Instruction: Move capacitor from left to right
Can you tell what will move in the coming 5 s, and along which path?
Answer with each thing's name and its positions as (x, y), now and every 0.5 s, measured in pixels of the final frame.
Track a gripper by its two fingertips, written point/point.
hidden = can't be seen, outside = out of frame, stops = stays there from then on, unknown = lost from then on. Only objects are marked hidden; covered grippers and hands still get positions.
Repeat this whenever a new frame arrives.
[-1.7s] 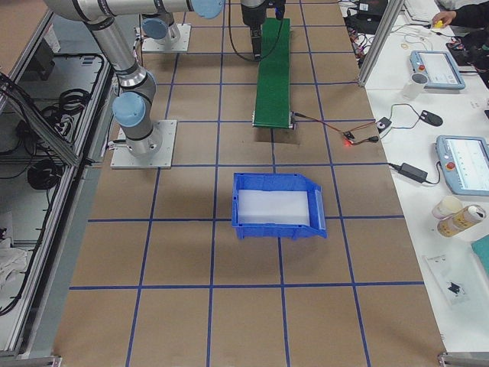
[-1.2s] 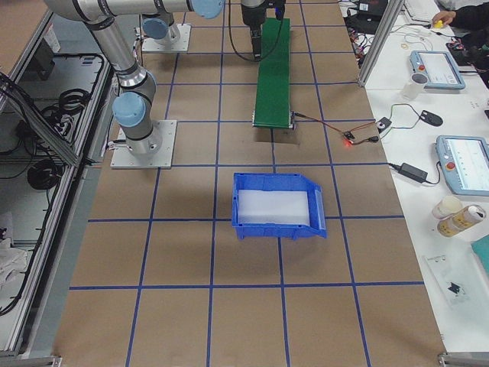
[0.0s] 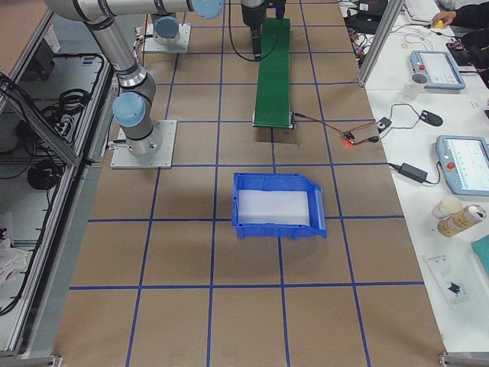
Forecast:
robot's left gripper: outside outside outside outside outside outside/(252, 3) outside/(249, 4) outside/(250, 5) (249, 1)/(249, 6) (248, 4)/(248, 6) outside/(248, 1)

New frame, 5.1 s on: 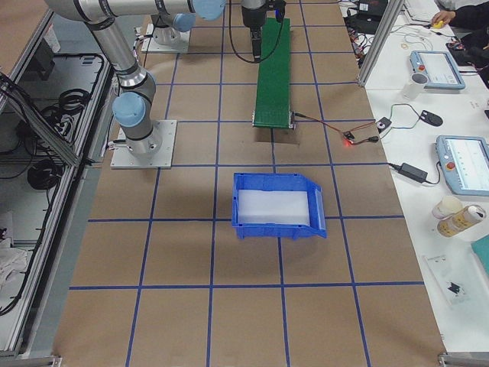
robot's left gripper: outside outside (268, 5)/(269, 8) (273, 14)/(274, 17) (275, 22)/(275, 25) (275, 25)/(275, 27) (279, 23)/(279, 29) (274, 15)/(276, 23) outside/(262, 0) outside outside
robot's right gripper: (257, 48)/(258, 63) (257, 48)/(258, 63) (255, 49)/(256, 64) (256, 51)/(257, 65) (262, 58)/(263, 72) (279, 75)/(281, 89) (289, 88)/(291, 103) (280, 97)/(281, 114) (277, 100)/(278, 118) stops

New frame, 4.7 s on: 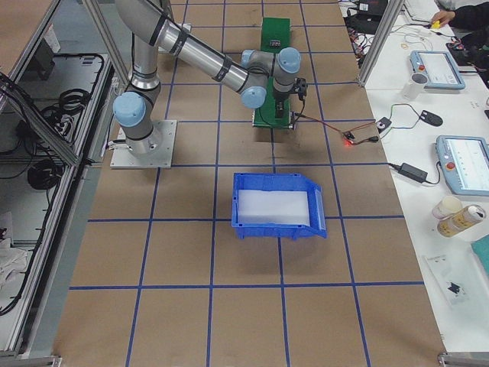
small dark cylindrical capacitor: (274, 43) hidden hidden hidden hidden hidden hidden hidden hidden hidden (271, 102)

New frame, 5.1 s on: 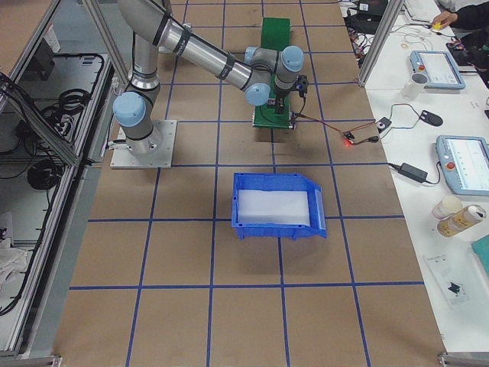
small dark cylindrical capacitor: (271, 102) (271, 109) (277, 110) (283, 129) (282, 168) (282, 198) (283, 204) (283, 210) stops
robot's right gripper: (276, 95)/(277, 113) (274, 105)/(275, 118) (276, 110)/(276, 116) (289, 115)/(291, 121) (287, 158)/(292, 164) (281, 199)/(287, 205) (277, 207)/(285, 215) (269, 176)/(285, 194) (264, 108)/(274, 126) (263, 53)/(269, 67) (257, 41)/(261, 55)

